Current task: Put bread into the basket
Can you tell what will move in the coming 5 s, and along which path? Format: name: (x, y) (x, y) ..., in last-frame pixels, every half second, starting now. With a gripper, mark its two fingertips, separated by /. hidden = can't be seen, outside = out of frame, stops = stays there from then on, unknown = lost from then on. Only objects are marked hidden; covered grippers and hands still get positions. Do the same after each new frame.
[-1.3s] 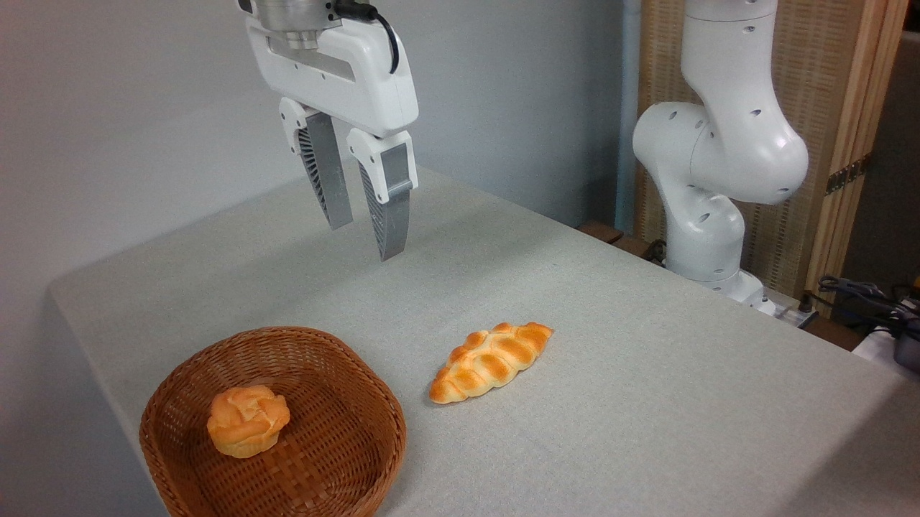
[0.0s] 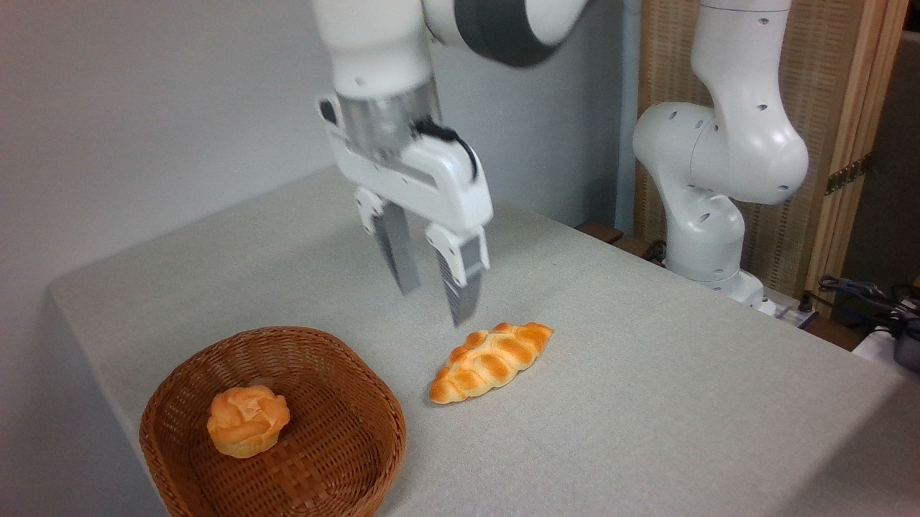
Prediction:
long braided bread: (490, 360) (490, 360) (490, 360) (490, 360) (490, 359) (489, 358) (490, 358) (451, 315) (401, 320) (360, 375) (318, 430)
robot gripper: (411, 292)/(464, 322) (427, 320)/(480, 351) (444, 348)/(496, 380) (453, 343)/(503, 375) (460, 349)/(505, 376) (467, 354)/(507, 377) (475, 360)/(501, 374) (437, 317)/(455, 329) (382, 304)/(405, 326) (337, 333)/(366, 368) (291, 362)/(327, 411)

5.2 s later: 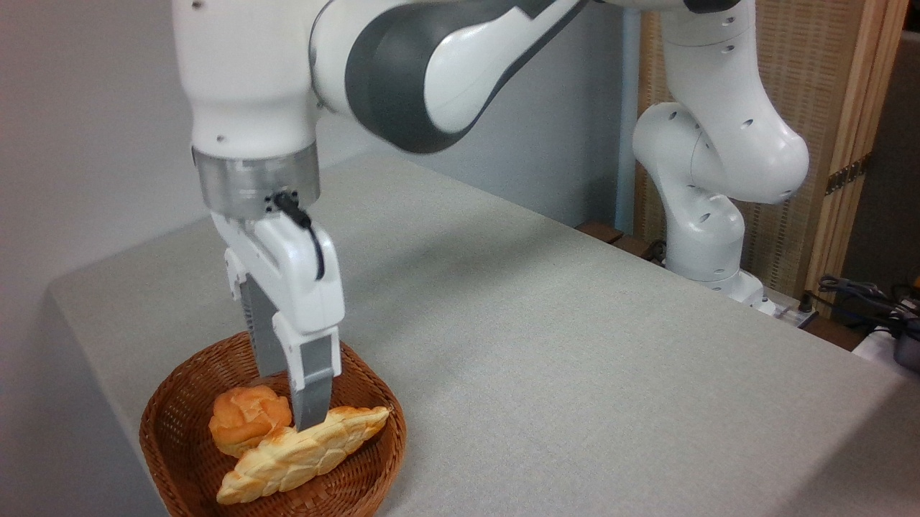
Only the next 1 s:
robot gripper: (273, 373)/(312, 428) (310, 257)/(355, 299) (332, 220)/(378, 253)

